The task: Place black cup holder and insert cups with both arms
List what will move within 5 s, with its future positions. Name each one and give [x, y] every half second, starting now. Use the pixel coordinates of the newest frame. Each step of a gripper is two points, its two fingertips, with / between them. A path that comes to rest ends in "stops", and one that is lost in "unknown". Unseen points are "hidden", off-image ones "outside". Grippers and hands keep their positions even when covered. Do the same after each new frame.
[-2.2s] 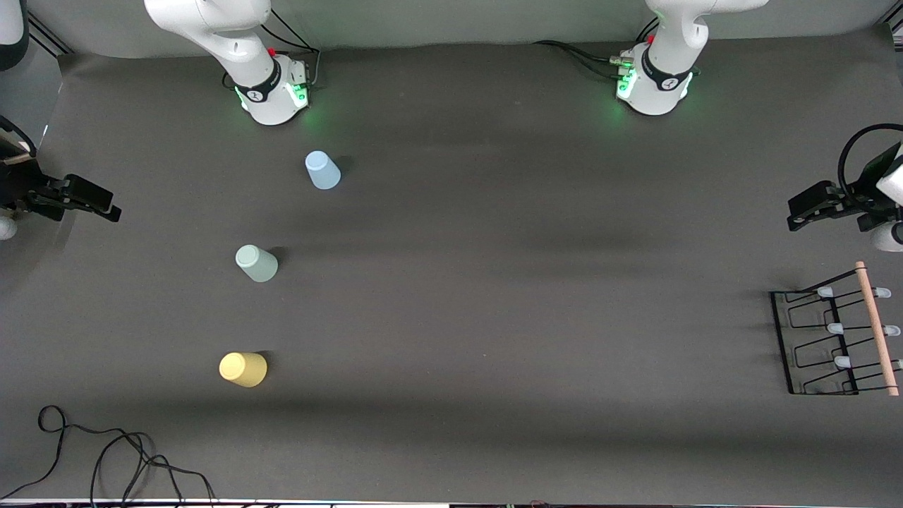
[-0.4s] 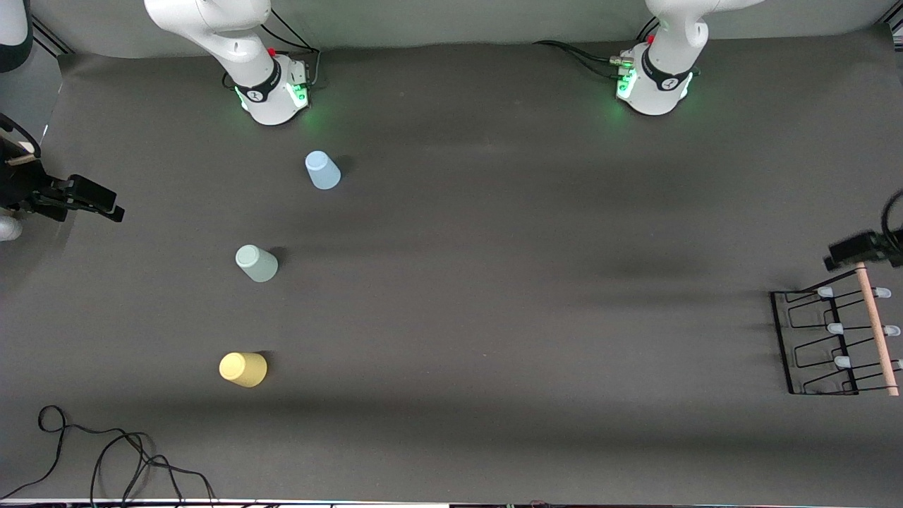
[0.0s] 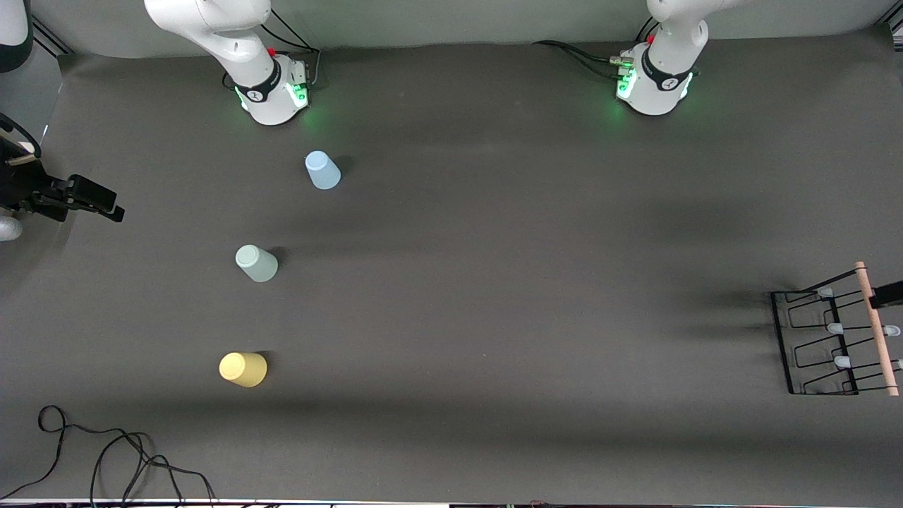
black wire cup holder with wooden handle: [837, 336] [837, 336] [836, 336] [794, 328] [751, 321] [703, 312] [627, 298] [552, 285] [490, 273] stops
robot's left gripper: [875, 304]/outside [863, 316]/[899, 318] [853, 314]/[879, 316] [860, 323]/[865, 324] [841, 302]/[846, 302] [708, 290]/[712, 290] [580, 260]/[584, 260] [498, 238]/[502, 238] [487, 251]/[491, 250] [480, 250]/[490, 249] [472, 259]/[515, 257]
robot's right gripper: [67, 216]/[120, 217] [68, 216]/[120, 217] [68, 216]/[120, 217] [68, 217]/[120, 217] [68, 217]/[121, 217] [70, 217]/[122, 218] [74, 219]/[126, 219] [75, 219]/[127, 220] [84, 220]/[135, 219] [131, 200]/[180, 195] [163, 217]/[208, 213]

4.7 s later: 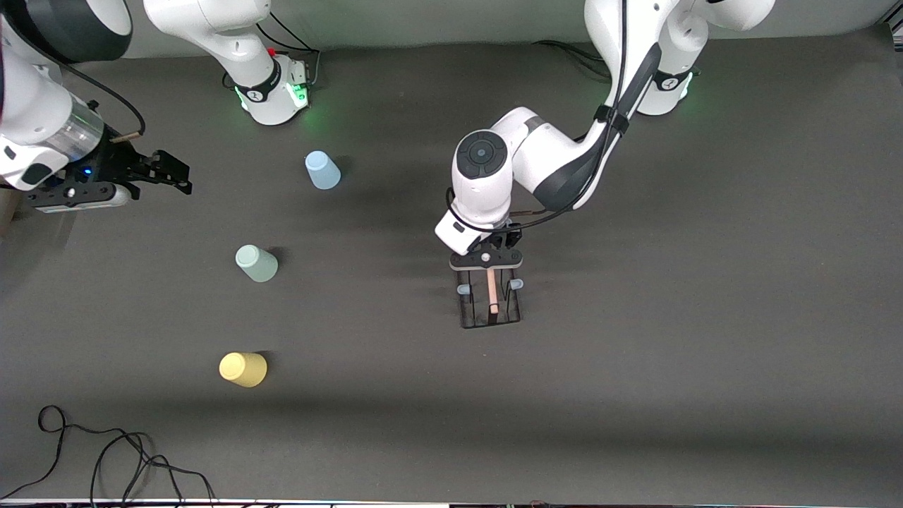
pale green cup: [257, 262] [257, 262] [257, 262] [257, 262] [243, 264] [237, 236] [345, 218] [442, 220] [447, 227] [453, 234] [458, 240]
robot's left gripper: [473, 252]/[495, 251] [501, 265]/[548, 261] [648, 287]/[701, 282] [743, 255]/[798, 256] [747, 244]/[806, 241] [750, 239]/[812, 236] [776, 245]/[832, 239] stops
robot's right gripper: [140, 195]/[188, 190] [179, 230]/[222, 227] [216, 256]/[253, 254] [228, 258]/[263, 256] [227, 260]/[252, 259] [208, 224]/[237, 231] [341, 197]/[366, 214] [431, 200]/[453, 219] [450, 207]/[470, 226] [447, 220]/[467, 238] [437, 210]/[467, 239]

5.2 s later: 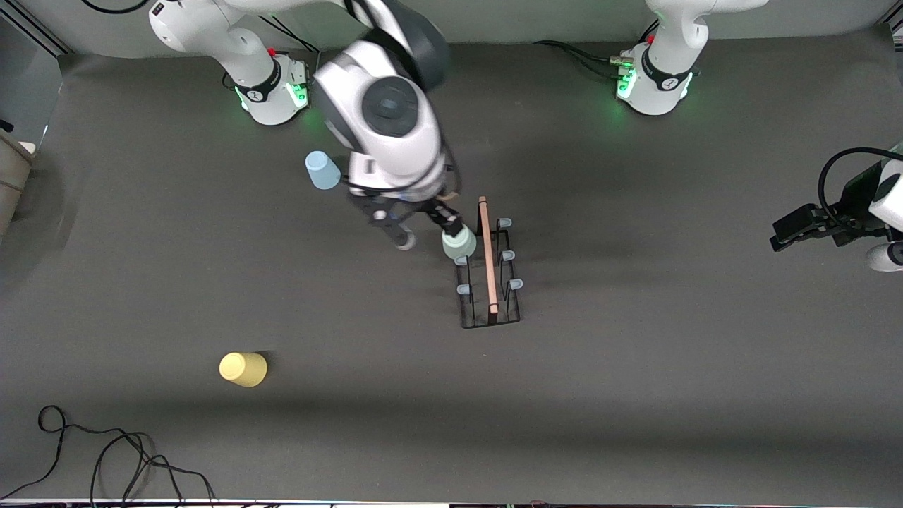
yellow cup: [243, 368] [243, 368] [243, 368] [243, 368] [243, 369] [241, 368] [231, 354] [285, 307] [385, 277] [446, 277] [459, 289]
robot's right gripper: [414, 201]/[447, 231] [266, 255]/[312, 270] [158, 316]/[207, 318] [194, 354]/[236, 353] [211, 364]/[249, 363] [225, 367]/[251, 367] [200, 347]/[229, 350] [267, 295]/[297, 308] [375, 253]/[398, 276] [443, 256]/[462, 279] [449, 270]/[467, 293]

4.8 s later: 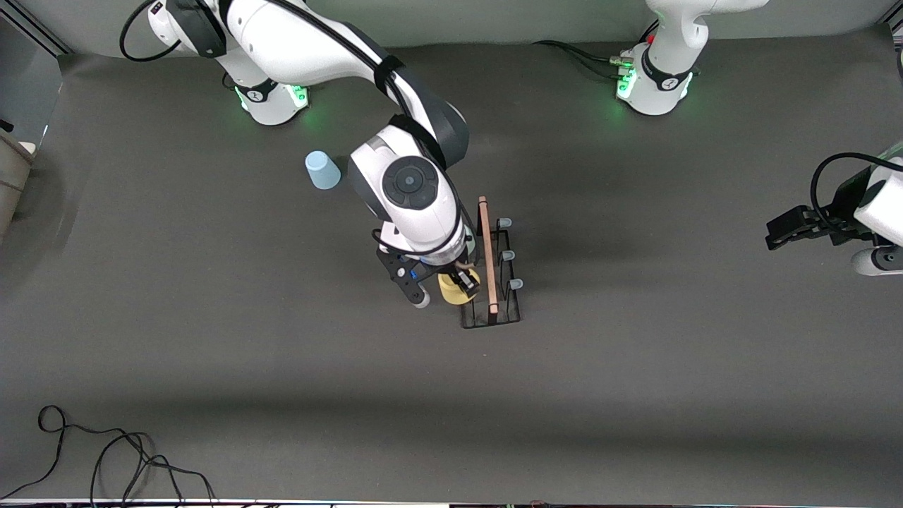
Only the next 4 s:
robot's left gripper: [771, 245]/[830, 241] [771, 245]/[830, 241] [771, 245]/[830, 241] [771, 245]/[831, 241] [771, 245]/[831, 241] [768, 245]/[828, 241] [769, 245]/[828, 241] [769, 245]/[828, 241] [771, 225]/[832, 221]
robot's right gripper: [448, 267]/[466, 289] [451, 278]/[468, 300] [451, 279]/[475, 310] [420, 240]/[450, 275] [322, 185]/[369, 210] [170, 189]/[223, 200] [58, 206]/[114, 205] [48, 209]/[104, 206] [51, 209]/[107, 206]

